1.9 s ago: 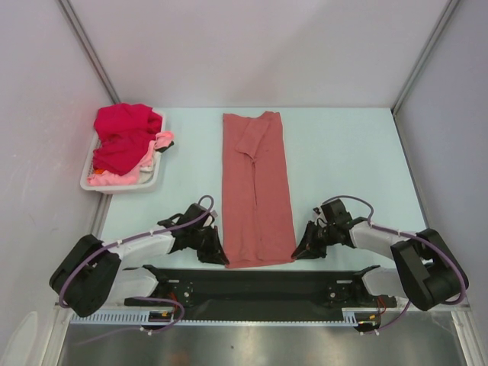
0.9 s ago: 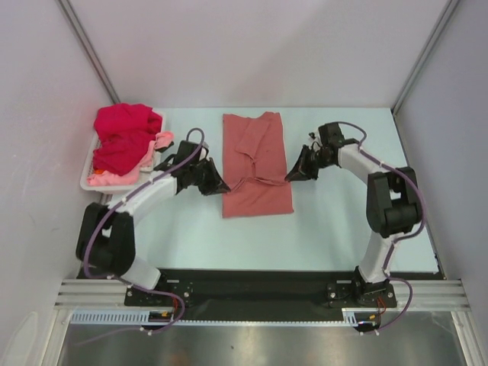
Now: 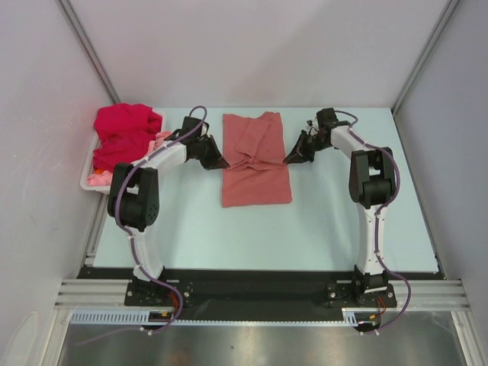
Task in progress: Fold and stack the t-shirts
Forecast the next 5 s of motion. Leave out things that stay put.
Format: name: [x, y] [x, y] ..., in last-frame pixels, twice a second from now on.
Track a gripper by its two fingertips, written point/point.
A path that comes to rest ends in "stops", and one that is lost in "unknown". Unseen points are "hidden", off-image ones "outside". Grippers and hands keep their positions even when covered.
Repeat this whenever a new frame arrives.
robot's left gripper: [228, 166]/[228, 166] [226, 164]/[226, 164] [217, 160]/[222, 156] [234, 171]/[238, 169] [239, 173]/[244, 171] [233, 144]/[242, 141] [231, 169]/[237, 167] [233, 165]/[239, 163] [229, 143]/[235, 140] [235, 167]/[241, 165] [232, 195]/[236, 193]
robot's right gripper: [285, 163]/[285, 163] [285, 162]/[285, 162] [288, 142]/[294, 146] [272, 170]/[283, 171] [268, 165]/[280, 165] [271, 136]/[283, 138] [266, 162]/[279, 164] [255, 164]/[266, 165] [262, 141]/[273, 144] [270, 161]/[279, 166] [283, 189]/[286, 192]

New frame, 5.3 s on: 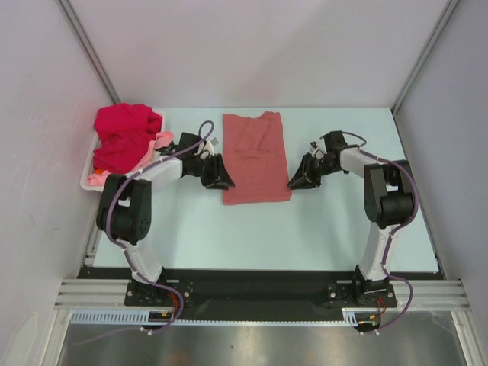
salmon-pink t-shirt: [255, 159] [255, 159] [255, 159] [255, 159] [255, 159] [255, 159] [255, 159] [256, 169] [258, 185] [260, 191] [259, 183]
robot's left gripper: [229, 188]/[234, 186] [234, 198]/[239, 196] [218, 194]/[229, 190] [219, 217]/[227, 203] [222, 207]/[225, 196] [224, 206]/[226, 199] [227, 203]/[227, 203] [225, 212]/[225, 212] [226, 227]/[226, 227] [226, 208]/[226, 208] [226, 163]/[226, 163]
robot's right gripper: [287, 186]/[290, 188] [268, 197]/[270, 199] [292, 198]/[299, 205] [282, 196]/[290, 207] [282, 195]/[287, 204] [284, 194]/[288, 203] [287, 198]/[287, 200] [288, 205]/[288, 205] [291, 231]/[291, 231] [295, 215]/[295, 215] [289, 164]/[289, 164]

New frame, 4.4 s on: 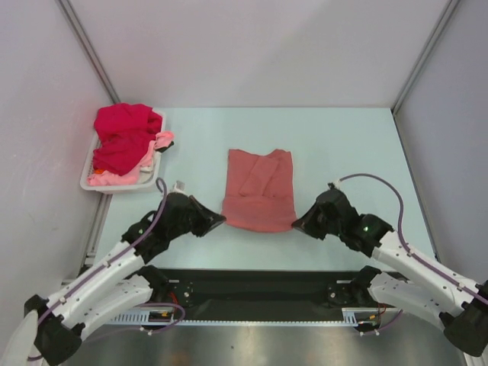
salmon-pink t-shirt: [260, 192] [259, 184] [259, 175] stops
robot's left gripper: [224, 217]/[224, 217] [226, 166]/[226, 166] [231, 148]/[231, 148] [233, 146]/[233, 146] [231, 148]/[231, 148] [217, 138]/[222, 134] [244, 149]/[247, 147] [243, 152]/[246, 149] [237, 150]/[240, 148] [243, 186]/[245, 184] [235, 181]/[239, 179]
robot's right gripper: [294, 225]/[294, 225] [290, 169]/[290, 169] [287, 150]/[287, 150] [288, 152]/[288, 152] [288, 153]/[288, 153] [296, 136]/[303, 143] [271, 155]/[273, 158] [282, 148]/[283, 151] [294, 139]/[296, 142] [267, 183]/[269, 186] [278, 176]/[280, 179]

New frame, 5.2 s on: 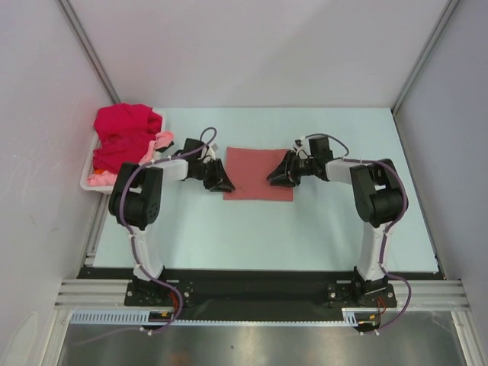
salmon-pink t-shirt: [258, 174] [258, 174] [258, 174] [258, 174] [258, 174] [258, 174] [258, 174] [278, 174] [315, 162] [346, 145] [366, 134]
robot's left gripper: [231, 190]/[234, 188] [211, 164]/[218, 164] [209, 192]/[216, 190] [210, 193]/[217, 190] [212, 192]/[218, 189] [213, 192]/[219, 189] [216, 187]/[222, 184] [217, 190]/[223, 187] [221, 188]/[226, 185] [224, 185]/[229, 181] [226, 177]/[231, 173]
robot's right gripper: [268, 178]/[271, 182] [289, 155]/[299, 163] [284, 155]/[295, 161] [281, 158]/[291, 164] [284, 157]/[297, 163] [284, 158]/[291, 162] [288, 163]/[288, 163] [309, 173]/[309, 173] [367, 135]/[367, 135] [386, 123]/[386, 123] [393, 117]/[393, 117]

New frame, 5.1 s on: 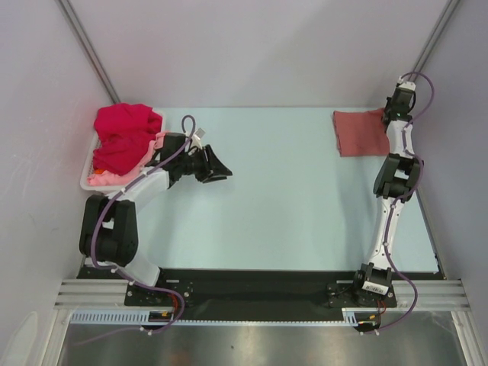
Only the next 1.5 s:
robot's left gripper: [226, 176]/[231, 173] [227, 179]/[233, 176] [221, 201]/[233, 195] [220, 226]/[230, 218]
robot's right gripper: [392, 117]/[392, 117] [392, 118]/[396, 119] [371, 109]/[390, 119] [299, 194]/[318, 206]

